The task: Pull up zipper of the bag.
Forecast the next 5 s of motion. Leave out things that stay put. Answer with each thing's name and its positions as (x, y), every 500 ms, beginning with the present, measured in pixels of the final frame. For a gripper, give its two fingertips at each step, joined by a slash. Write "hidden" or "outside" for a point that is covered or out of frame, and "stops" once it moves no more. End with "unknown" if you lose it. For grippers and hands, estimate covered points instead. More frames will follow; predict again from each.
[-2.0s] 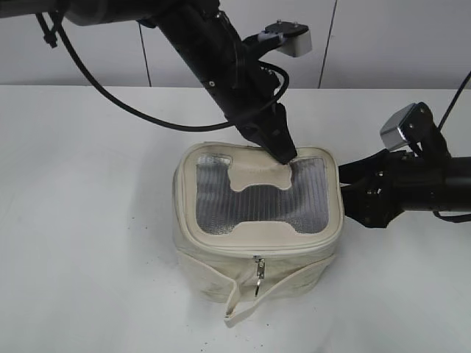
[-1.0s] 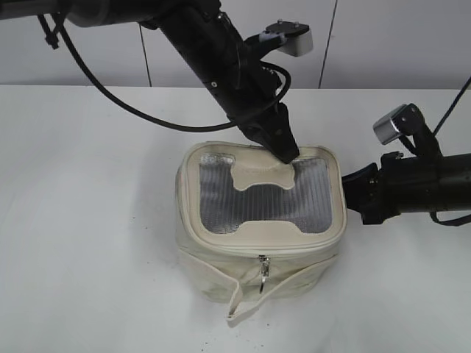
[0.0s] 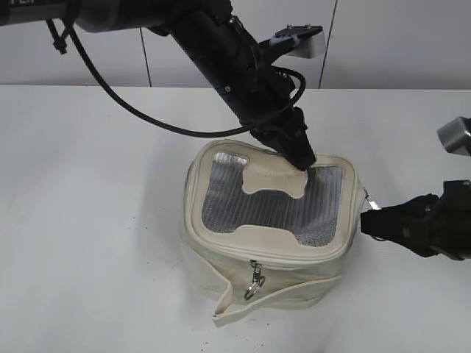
cream bag with mesh lid: (271, 225) (268, 222) (266, 218) (263, 216) (256, 215) (250, 215) (242, 213) (237, 214) (243, 216) (240, 216) (232, 222)
metal ring zipper pull: (375, 218) (372, 231) (369, 230) (328, 248) (302, 255) (286, 254) (264, 252) (260, 250) (295, 245) (301, 245) (277, 253)
robot's left gripper: (303, 161)/(305, 163) (296, 149)/(298, 150) (286, 140)/(288, 140) (284, 139)/(286, 140) (278, 139)/(280, 140) (279, 141)/(281, 142) (277, 144)/(279, 144) (274, 147)/(276, 147) (258, 132)/(260, 133) (254, 133)/(256, 134) (257, 140)/(259, 141)
robot's right gripper: (373, 223)/(374, 223) (367, 235)/(367, 235) (365, 229)/(365, 229) (318, 271)/(319, 271) (283, 264)/(283, 264) (277, 273)/(277, 273) (254, 276)/(255, 276) (245, 280)/(245, 279) (310, 260)/(311, 259) (303, 265)/(304, 265) (275, 272)/(275, 272)

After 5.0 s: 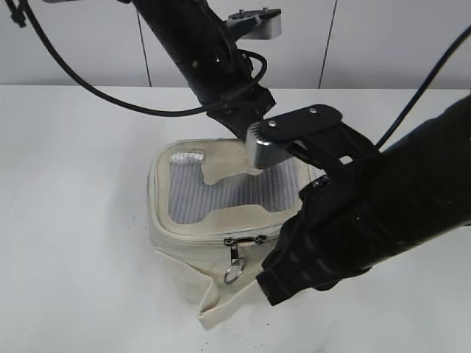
metal ring zipper pull: (275, 254) (266, 262) (265, 265) (265, 268) stops
robot's left gripper: (258, 141)/(259, 141) (258, 146)/(260, 147) (258, 138)/(265, 142) (227, 75)/(248, 86) (114, 0)/(143, 12) outside outside outside stops
robot's right gripper: (271, 273)/(272, 272) (263, 278)/(263, 278) (236, 286)/(257, 266) (282, 243)/(331, 215) (418, 179)/(470, 168) outside outside stops

